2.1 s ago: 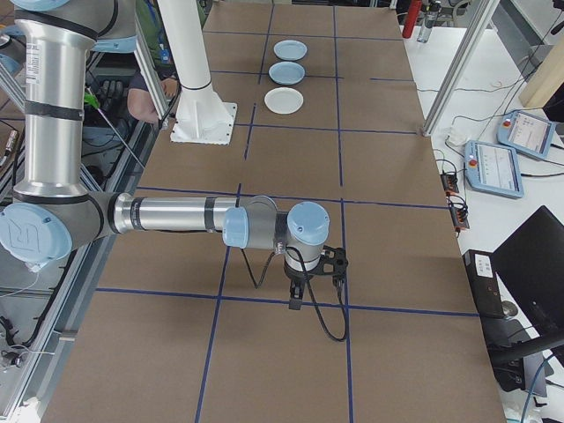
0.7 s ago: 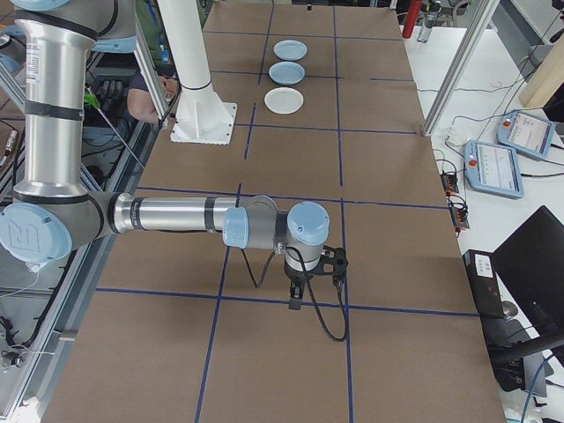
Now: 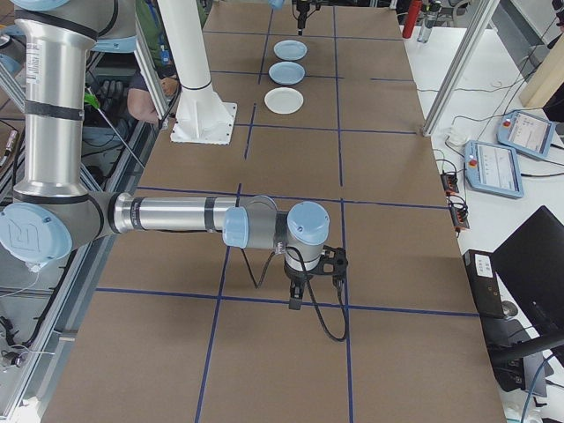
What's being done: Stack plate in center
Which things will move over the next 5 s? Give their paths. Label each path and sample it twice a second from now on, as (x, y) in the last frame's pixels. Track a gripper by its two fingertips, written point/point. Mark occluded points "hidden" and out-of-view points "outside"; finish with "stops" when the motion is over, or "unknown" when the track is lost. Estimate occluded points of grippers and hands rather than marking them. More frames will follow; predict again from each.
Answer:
light blue plate: (290, 49) (290, 49) (292, 48) (296, 44) (301, 40) (302, 43) (300, 52) (297, 62) (294, 68) (291, 70) (287, 71)
left gripper: (300, 35)/(300, 32) (296, 41)/(297, 38) (296, 43)/(296, 40) (299, 38)/(299, 36) (302, 33)/(302, 31) (302, 35)/(302, 34) (298, 45)/(298, 44) (295, 55)/(295, 54) (292, 60)/(292, 58) (289, 60)/(290, 58) (287, 61)/(288, 58)

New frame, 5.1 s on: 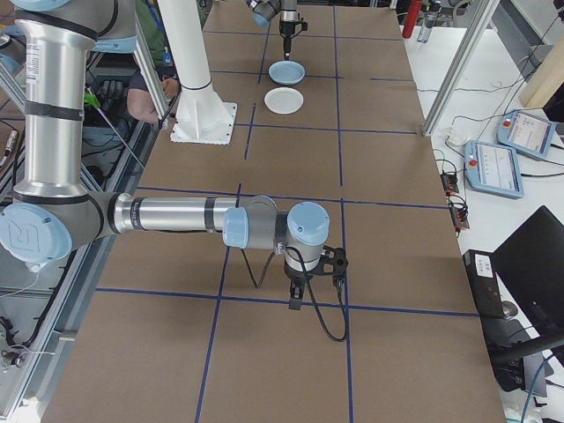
white plate: (284, 100) (284, 100) (284, 100) (284, 100) (284, 101) (284, 101) (283, 101) (281, 102) (279, 103) (279, 98) (281, 87)
left gripper: (286, 61)/(287, 58) (285, 55)/(286, 52) (282, 70)/(282, 66) (279, 84)/(280, 80) (279, 93)/(280, 88) (279, 93)/(279, 90) (278, 93)/(278, 91) (276, 93)/(276, 90) (274, 93)/(274, 90) (276, 87)/(276, 84) (280, 77)/(280, 74)

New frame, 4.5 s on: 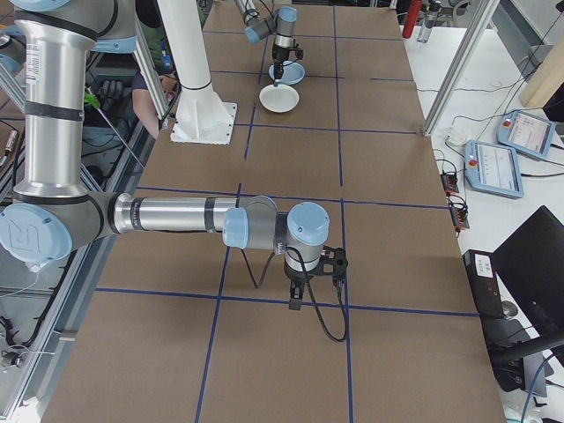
white plate: (279, 98) (282, 87) (284, 76) (287, 65) (286, 70) stops
left gripper: (276, 86)/(276, 84) (280, 76)/(281, 74) (285, 65)/(285, 63) (289, 56)/(290, 54) (289, 57)/(290, 54) (291, 51)/(292, 48) (293, 45)/(294, 42) (294, 40)/(295, 36) outside outside outside

